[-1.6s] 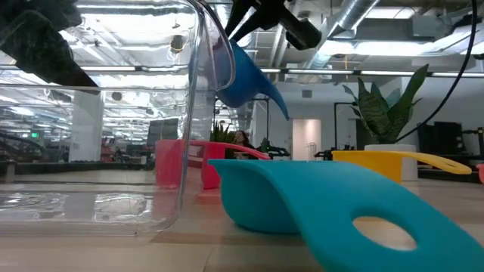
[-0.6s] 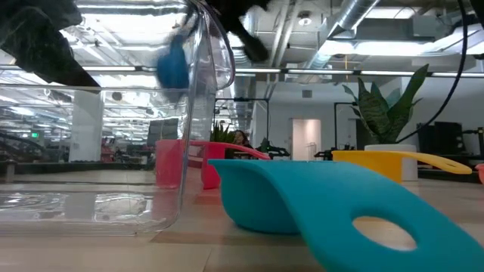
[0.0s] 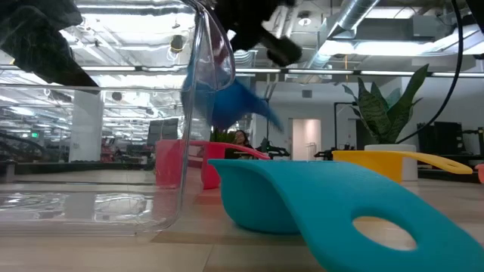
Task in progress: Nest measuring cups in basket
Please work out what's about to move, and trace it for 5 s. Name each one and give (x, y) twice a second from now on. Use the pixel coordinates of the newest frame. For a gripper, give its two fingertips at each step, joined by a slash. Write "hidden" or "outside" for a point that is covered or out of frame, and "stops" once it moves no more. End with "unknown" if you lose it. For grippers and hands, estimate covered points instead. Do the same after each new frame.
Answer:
blue measuring cup: (224, 102) (218, 108) (209, 118) (199, 134) (197, 149) (197, 156) stops
robot's left gripper: (99, 91)/(99, 91) (98, 92)/(98, 92) (98, 93)/(98, 93) (98, 93)/(98, 93) (98, 93)/(98, 93) (98, 92)/(98, 92) (99, 91)/(99, 91) (123, 59)/(123, 59) (175, 37)/(175, 37) (214, 60)/(214, 60) (221, 59)/(221, 59)
robot's right gripper: (205, 72)/(205, 72) (198, 86)/(195, 84) (191, 82)/(185, 78) (192, 83)/(182, 76) (221, 82)/(213, 76) (338, 75)/(334, 76) (411, 95)/(405, 99) (360, 112)/(356, 116) (358, 123)/(354, 126) (366, 131)/(362, 133) (363, 148)/(361, 150)

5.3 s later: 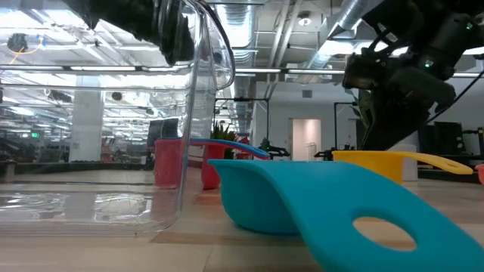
yellow measuring cup: (382, 166) (321, 108) (265, 85) (227, 98) (211, 108) (203, 110) (198, 112) (201, 128) (197, 151) stops
robot's left gripper: (220, 61)/(220, 61) (215, 73)/(215, 73) (151, 84)/(151, 84) (110, 102)/(110, 102) (112, 114)/(112, 114) (113, 114)/(113, 114) (113, 113)/(113, 113) (113, 113)/(113, 113) (113, 113)/(113, 113) (117, 111)/(117, 111) (117, 111)/(117, 111)
robot's right gripper: (357, 162)/(356, 163) (306, 119)/(306, 119) (243, 67)/(243, 67) (199, 89)/(199, 89) (186, 102)/(185, 102) (183, 105)/(182, 105) (178, 105)/(177, 105) (182, 108)/(181, 108) (193, 106)/(192, 106) (343, 122)/(338, 123) (379, 152)/(369, 151)

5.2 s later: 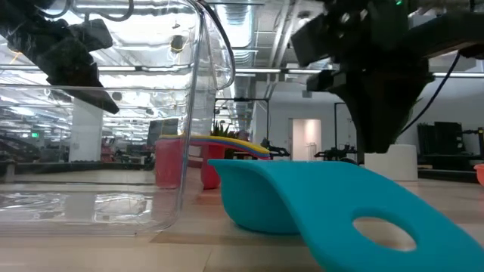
teal measuring cup: (334, 209) (334, 209) (334, 209) (335, 208) (337, 202) (343, 189) (341, 178) (335, 176) stops
robot's right gripper: (382, 153)/(370, 152) (326, 132)/(326, 132) (292, 102)/(291, 102) (288, 131)/(286, 131) (299, 181)/(297, 180) (328, 201)/(326, 200) (318, 187)/(317, 186) (317, 164)/(316, 164) (356, 105)/(355, 105) (307, 126)/(307, 126) (255, 127)/(255, 126)

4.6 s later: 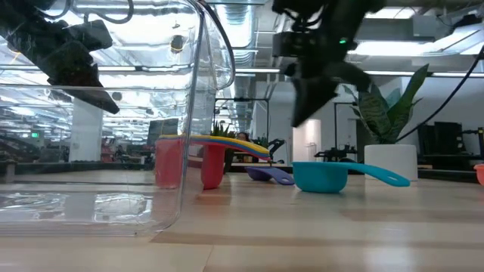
purple measuring cup: (267, 175) (267, 175) (267, 175) (265, 175) (260, 175) (256, 175) stops
orange measuring cup: (482, 174) (482, 174) (482, 174) (482, 174) (482, 174) (482, 174) (482, 174) (482, 174) (482, 174) (470, 175) (443, 177)
robot's right gripper: (293, 127)/(292, 126) (251, 140)/(251, 140) (249, 165)/(249, 165) (254, 169)/(254, 169) (250, 170)/(250, 170) (246, 161)/(246, 161) (306, 144)/(306, 144) (381, 120)/(380, 119) (468, 148)/(468, 147) outside (421, 180)/(421, 180)

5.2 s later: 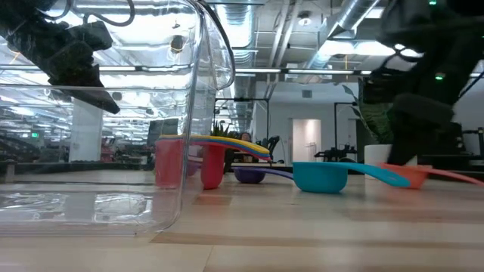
orange measuring cup: (414, 176) (340, 175) stops
green measuring cup: hidden hidden hidden hidden hidden hidden hidden (482, 178) (473, 177) (456, 177) (439, 176)
robot's right gripper: (385, 175)/(385, 175) (314, 172)/(314, 172) (340, 143)/(340, 143) outside outside outside outside outside (409, 174)/(409, 174) (411, 158)/(410, 158) (460, 140)/(453, 141)

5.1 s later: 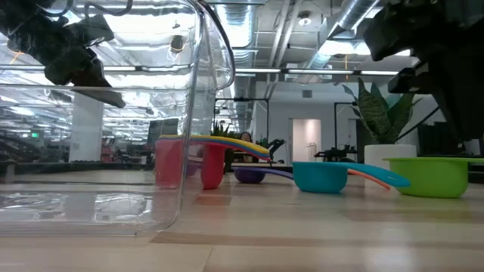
green measuring cup: (436, 176) (436, 176) (436, 176) (436, 176) (424, 175) (389, 112) (253, 73) (218, 68) (215, 87) (210, 95) (208, 94)
robot's right gripper: (477, 138)/(466, 141) (459, 137)/(434, 144) (441, 140)/(417, 149) (445, 168)/(420, 169) (436, 211)/(423, 204) (405, 134)/(404, 133) (241, 85)/(241, 85) (206, 71)/(206, 71) (204, 91)/(204, 92) (191, 101)/(191, 102) (189, 99)/(190, 100)

